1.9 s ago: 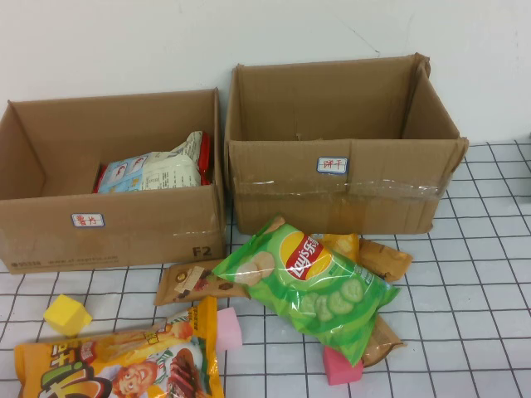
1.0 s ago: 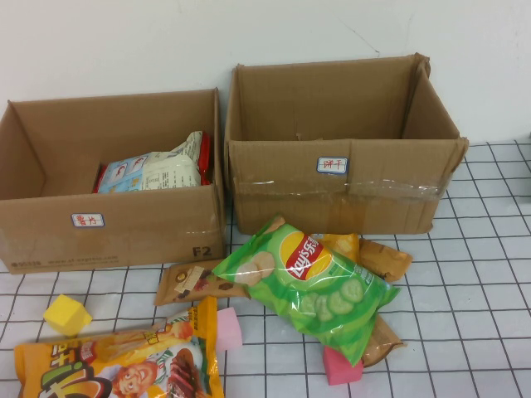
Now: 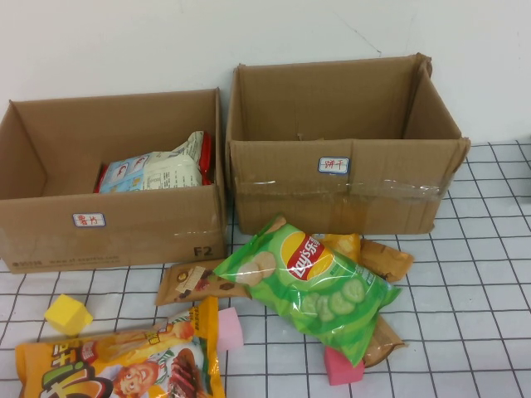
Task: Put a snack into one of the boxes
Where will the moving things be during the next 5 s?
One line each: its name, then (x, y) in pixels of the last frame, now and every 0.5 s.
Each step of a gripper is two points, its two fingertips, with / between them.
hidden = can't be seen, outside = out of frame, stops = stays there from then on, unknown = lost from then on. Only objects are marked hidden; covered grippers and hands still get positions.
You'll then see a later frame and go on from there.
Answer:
orange chip bag: (120, 377) (120, 377) (120, 377) (120, 377) (120, 377) (120, 377) (120, 377) (132, 373) (146, 367) (160, 366) (172, 330)
green Lay's chip bag: (309, 287) (309, 287) (309, 287) (309, 287) (309, 287) (309, 287) (309, 287) (309, 287) (309, 287) (316, 286) (328, 289)
yellow cube: (67, 315) (67, 315) (67, 315) (67, 315) (67, 315) (67, 315) (67, 315) (70, 312) (74, 309) (86, 300) (91, 300)
light pink cube: (225, 329) (225, 329) (225, 329) (225, 329) (225, 329) (225, 329) (225, 329) (235, 328) (249, 327) (264, 330) (284, 338)
robot's left gripper: outside outside outside outside outside/(3, 345) outside/(47, 373) (12, 357)/(54, 339) outside/(31, 355) (42, 367)/(77, 341) (91, 328)/(111, 306) (137, 273)/(137, 273)

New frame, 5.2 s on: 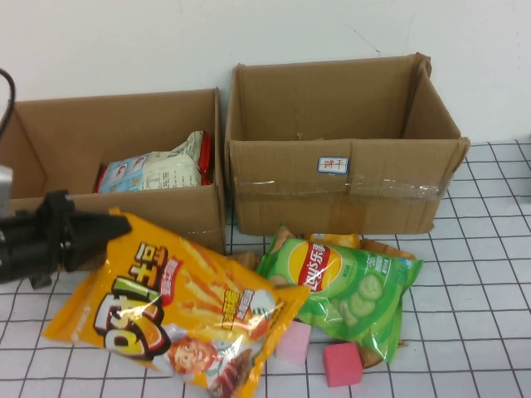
orange chip bag: (176, 305) (108, 182) (54, 83) hidden hidden hidden hidden hidden hidden hidden hidden
robot's left gripper: (138, 224)/(138, 224) (90, 69)/(90, 69) outside outside outside outside outside outside outside outside outside

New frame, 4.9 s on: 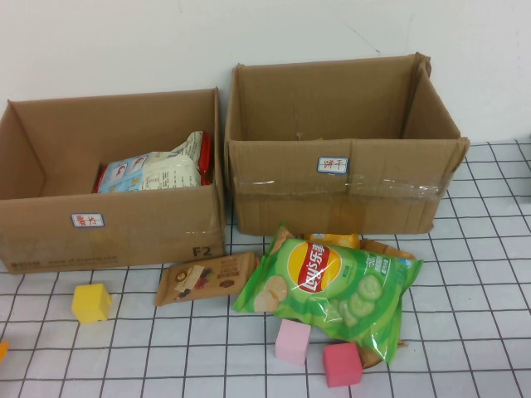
orange chip bag: hidden hidden hidden hidden (51, 76) (50, 148) stops
robot's left gripper: outside outside outside outside outside outside (10, 46)/(10, 46) outside outside outside outside
robot's right gripper: outside outside outside outside outside outside outside outside (494, 258)/(494, 258) (280, 243)/(281, 235) (221, 296)/(226, 246)

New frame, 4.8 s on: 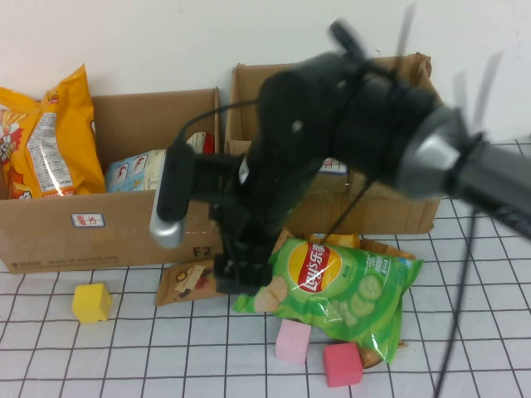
brown wafer packet: (207, 279) (201, 275) (199, 272) (187, 241) (215, 139) (309, 22) hidden hidden hidden hidden hidden
green Lay's chip bag: (334, 291) (330, 294) (333, 299) (343, 308) (346, 316) stops
light pink cube: (293, 342) (293, 342) (296, 344) (301, 353) (302, 359) stops
red cube: (343, 364) (342, 366) (343, 368) (345, 372) stops
robot's left gripper: outside outside (6, 329)/(6, 329) (8, 331)/(8, 331) (14, 333)/(15, 333) (15, 333)/(15, 333) (15, 333)/(15, 333) (15, 334)/(16, 334) (1, 319)/(1, 319) (2, 345)/(2, 345) (52, 382)/(52, 382)
robot's right gripper: (225, 285)/(229, 235) (228, 303)/(236, 256) (226, 287)/(232, 259) (233, 263)/(238, 251) (243, 136)/(251, 122) (353, 61)/(363, 52) (378, 98)/(408, 73) (507, 139)/(507, 138) outside outside outside

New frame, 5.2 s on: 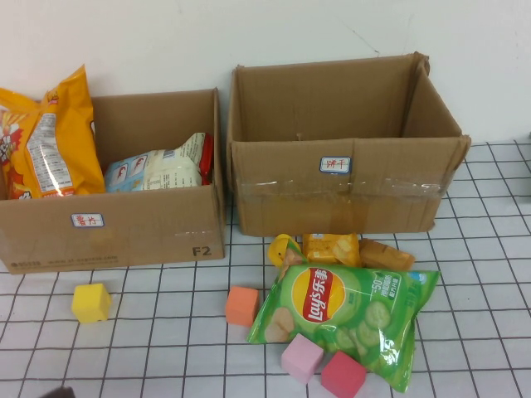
robot's left gripper: outside outside outside outside outside (5, 387)/(5, 387) outside outside stops

